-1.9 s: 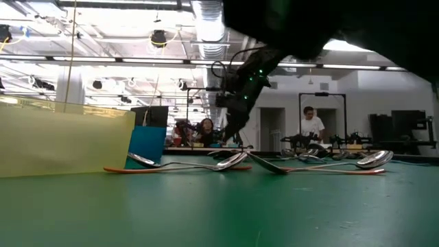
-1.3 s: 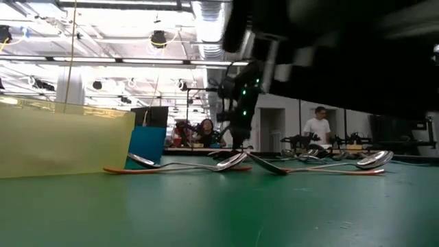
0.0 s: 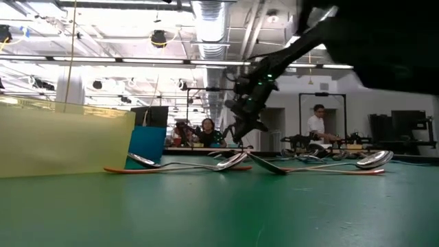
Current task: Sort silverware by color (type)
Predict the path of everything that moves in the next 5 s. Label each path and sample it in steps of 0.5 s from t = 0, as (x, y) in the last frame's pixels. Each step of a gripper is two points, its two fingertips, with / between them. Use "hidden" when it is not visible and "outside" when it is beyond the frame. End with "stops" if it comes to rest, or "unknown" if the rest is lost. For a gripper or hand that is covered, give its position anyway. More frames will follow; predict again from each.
robot's left gripper: (169, 3)/(169, 3) outside outside outside outside outside outside (164, 2)/(164, 2) outside outside outside
robot's right gripper: (235, 141)/(235, 141) (245, 144)/(245, 144) (235, 154)/(235, 154) (226, 139)/(226, 139) (238, 155)/(238, 155) (244, 153)/(244, 153) (230, 148)/(230, 148) (237, 155)/(237, 155) (250, 141)/(250, 141) (236, 116)/(236, 116) (236, 144)/(245, 145)

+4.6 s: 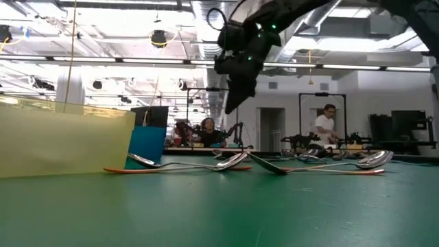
dark-handled fork: (237, 158) (237, 158) (237, 158) (237, 158) (224, 138) (202, 106) (177, 83) (150, 66) (122, 77) (123, 100) (133, 112)
robot's right gripper: (227, 114)/(227, 114) (236, 150)/(246, 151) (245, 161)/(253, 160) (252, 164)/(255, 163) (252, 142)/(252, 142) (219, 111)/(219, 111) (170, 61)/(171, 61) (152, 44)/(152, 44) (120, 72)/(120, 72) (119, 92)/(119, 93) (129, 114)/(129, 114)

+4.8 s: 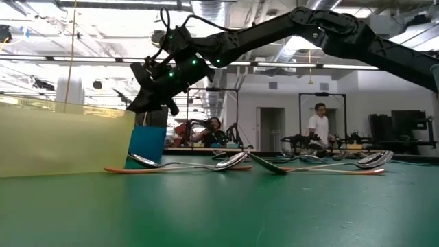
dark-handled fork: (132, 108) (136, 117) hidden hidden hidden hidden hidden hidden hidden hidden hidden
dark-handled spoon: (233, 158) (233, 158) (233, 158) (233, 158) (233, 158) (233, 158) (233, 158) (233, 158) (233, 158) (231, 148) (215, 102)
robot's left gripper: outside outside (85, 2)/(85, 2) (85, 4)/(85, 4) (83, 2)/(83, 2) (87, 16)/(87, 16) (92, 21)/(92, 21) (92, 25)/(92, 25) stops
robot's right gripper: (128, 111)/(128, 111) (132, 122)/(133, 122) (138, 127)/(138, 127) (136, 126)/(141, 129) (184, 82)/(188, 86) (247, 108)/(249, 109) (249, 134)/(251, 135) (242, 151)/(244, 151) (243, 167)/(245, 166) (245, 158)/(246, 158) (231, 104)/(231, 104)

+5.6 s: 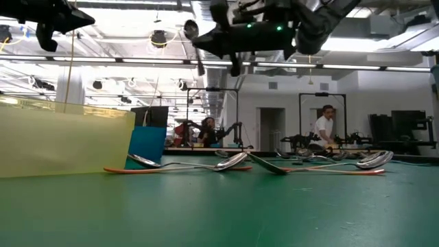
dark-handled spoon: (195, 45) (174, 25) (152, 5) (125, 36) (127, 85) (131, 103) (134, 112) (136, 120) hidden hidden hidden
robot's right gripper: (193, 43)/(193, 43) (158, 8)/(158, 8) outside (119, 22)/(120, 22) (121, 86)/(121, 86) (127, 99)/(127, 99) (126, 115)/(126, 115) (130, 126)/(131, 127) (128, 125)/(132, 128) (162, 55)/(167, 63) (269, 63)/(275, 64)

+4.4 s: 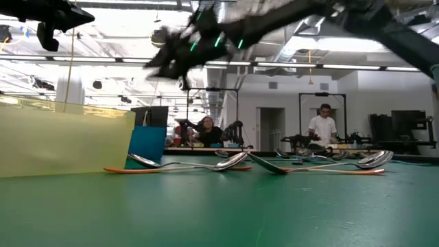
teal-handled utensil: (289, 157) (289, 157) (289, 157) (289, 157) (289, 157) (288, 155) (284, 150) (281, 146) (283, 107) (334, 50) hidden
silver spoon with dark handle: (298, 156) (298, 156) (298, 156) (298, 156) (298, 156) (298, 157) (298, 157) (297, 158) (294, 159) (289, 161) (288, 162)
robot's right gripper: (143, 68)/(148, 76) (248, 58)/(254, 60) (290, 100)/(297, 100) (282, 155)/(291, 155) (278, 150)/(287, 150) (288, 154)/(296, 153) (289, 167)/(297, 166) (291, 163)/(292, 163) (273, 107)/(273, 107) (317, 58)/(317, 58) (390, 3)/(390, 4)

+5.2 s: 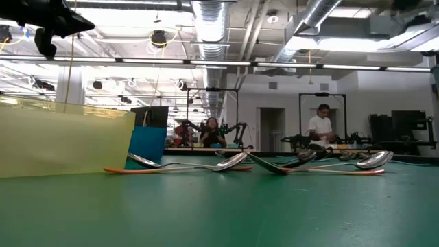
robot's left gripper: (95, 28)/(95, 28) (95, 37)/(95, 37) (95, 38)/(95, 38) (94, 39)/(94, 39) (93, 45)/(93, 45) stops
robot's right gripper: outside outside outside outside outside outside outside outside outside outside (308, 15)/(314, 24)

